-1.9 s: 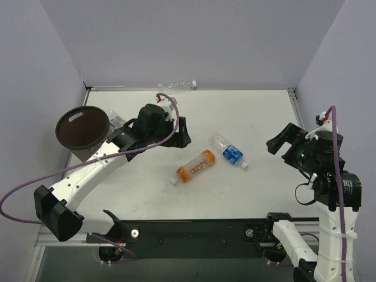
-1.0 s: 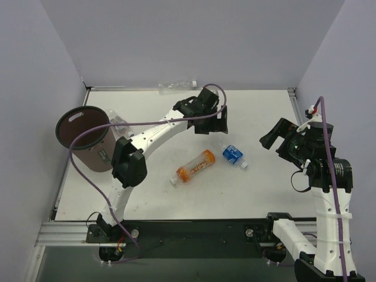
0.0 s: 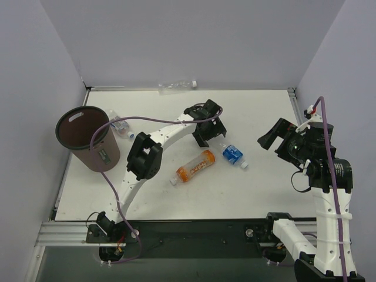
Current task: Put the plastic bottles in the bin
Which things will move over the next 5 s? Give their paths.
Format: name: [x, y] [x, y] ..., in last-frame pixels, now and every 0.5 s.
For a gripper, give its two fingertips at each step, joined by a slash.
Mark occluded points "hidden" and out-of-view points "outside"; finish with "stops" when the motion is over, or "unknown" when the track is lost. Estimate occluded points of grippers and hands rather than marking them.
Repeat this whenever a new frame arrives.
blue-label plastic bottle: [229, 150] [219, 143] [170, 107] [111, 87] [78, 101] hidden hidden [89, 139] stops
robot's left gripper: [208, 146]/[223, 137] [203, 136]/[214, 130] [159, 88]/[175, 84] [89, 80]/[110, 75] [52, 96]/[70, 87] [70, 114]/[86, 108] [68, 108]/[91, 99] [126, 113]/[148, 110] [176, 137]/[193, 145] [198, 145]/[211, 155] [203, 157]/[213, 166]
robot's right gripper: [260, 139]/[281, 151] [258, 140]/[279, 151] [254, 139]/[274, 150] [242, 136]/[260, 146] [236, 135]/[254, 145] [236, 136]/[254, 145] [228, 138]/[248, 147] [210, 143]/[229, 156] [239, 129]/[255, 147] [250, 134]/[265, 153] [251, 135]/[266, 153]

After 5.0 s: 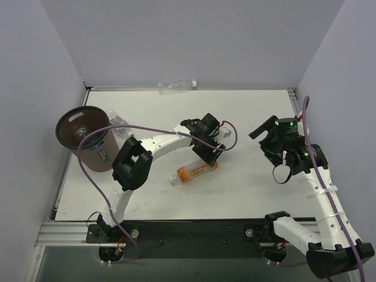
orange-label plastic bottle: [194, 170] [193, 166] [163, 125] [107, 93] [98, 98] [98, 110] hidden [93, 134] stops
robot's left gripper: [204, 158]/[213, 166] [203, 153]/[210, 160] [162, 109]/[172, 112] [98, 77]/[114, 77] [72, 86]/[87, 81] [80, 102]/[96, 94] [79, 94]/[100, 82] [126, 89]/[148, 86] [137, 116]/[155, 117] [119, 128]/[137, 127] [119, 129]/[136, 128]

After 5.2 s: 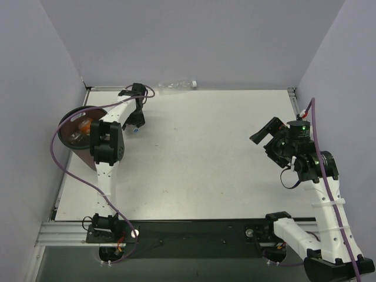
white-label bottle with blue cap: [129, 119] [155, 120] [151, 121] [132, 114] [96, 97] hidden hidden hidden hidden hidden hidden
robot's left gripper: [124, 130]/[136, 128] [149, 129]/[161, 131] [145, 106]/[153, 106] [122, 104]/[131, 103] [74, 91]/[84, 86] [77, 101]/[86, 97] [93, 134]/[101, 131] [90, 141]/[107, 132] [90, 132]/[108, 120] [136, 128]/[153, 121] [144, 119]/[162, 115]
robot's right gripper: [252, 137]/[269, 154] [251, 137]/[269, 154] [249, 134]/[265, 151] [245, 133]/[261, 149] [243, 133]/[260, 149] [242, 133]/[259, 149] [242, 133]/[258, 149] [242, 134]/[258, 149] [225, 125]/[243, 139] [203, 105]/[219, 119] [193, 92]/[207, 107]

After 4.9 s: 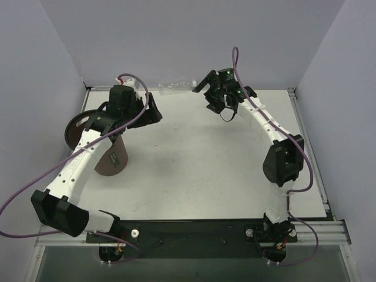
robot's left gripper: [143, 120]/[161, 116] [162, 113]/[177, 104] [179, 116]/[190, 105] [182, 99]/[190, 86] [170, 95]/[177, 82] [169, 97]/[173, 86] [166, 90]/[167, 87] [172, 86]/[172, 86] [172, 94]/[173, 80] [164, 96]/[165, 82] [161, 93]/[161, 82]
robot's right gripper: [194, 91]/[208, 106] [211, 89]/[224, 105] [227, 97]/[242, 112] [241, 124]/[258, 137] [244, 130]/[263, 142] [245, 129]/[264, 142] [245, 130]/[265, 142] stops

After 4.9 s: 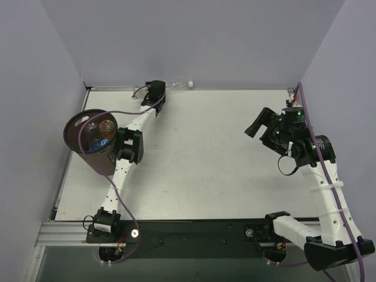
clear unlabelled bottle: [174, 85] [172, 86] [177, 90] [194, 82] [172, 84] [121, 93] hidden hidden hidden [92, 149] hidden
robot's left gripper: [162, 94]/[162, 83] [159, 89]/[159, 82] [166, 91]/[166, 84] [187, 79]/[189, 72] [162, 68]/[169, 63] [89, 94]/[101, 88] [57, 109]/[70, 103] [67, 119]/[78, 113] [62, 128]/[84, 114] [73, 128]/[89, 118] [133, 141]/[152, 135]
robot's right gripper: [247, 131]/[267, 143] [246, 130]/[267, 142] [246, 129]/[266, 142] [248, 128]/[268, 141] [237, 115]/[255, 128] [221, 108]/[239, 119] [218, 104]/[236, 114] [216, 105]/[235, 114] [206, 101]/[225, 109] [189, 101]/[209, 107] [212, 119]/[232, 125]

